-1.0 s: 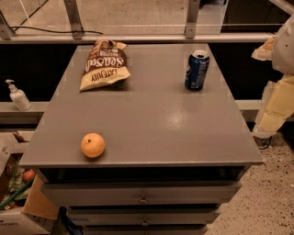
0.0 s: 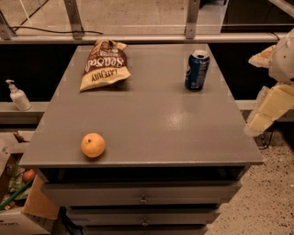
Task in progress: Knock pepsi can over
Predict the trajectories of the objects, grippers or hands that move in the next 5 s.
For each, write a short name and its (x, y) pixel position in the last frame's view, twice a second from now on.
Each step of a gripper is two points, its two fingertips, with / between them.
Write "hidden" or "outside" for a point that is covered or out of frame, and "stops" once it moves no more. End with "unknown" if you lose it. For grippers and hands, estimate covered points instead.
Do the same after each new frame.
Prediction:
blue pepsi can: (197, 70) (197, 70) (197, 70) (197, 70) (197, 70) (197, 70) (197, 70) (185, 77) (174, 84) (165, 89) (163, 90)
robot gripper: (249, 132)/(250, 61) (232, 120)/(243, 64) (222, 109)/(238, 63) (215, 99)/(234, 59) (209, 93)/(227, 57) (203, 90)/(218, 57) (197, 87)/(209, 56) (190, 89)/(199, 56) (184, 90)/(188, 55) (186, 94)/(187, 56) (195, 96)/(196, 57)

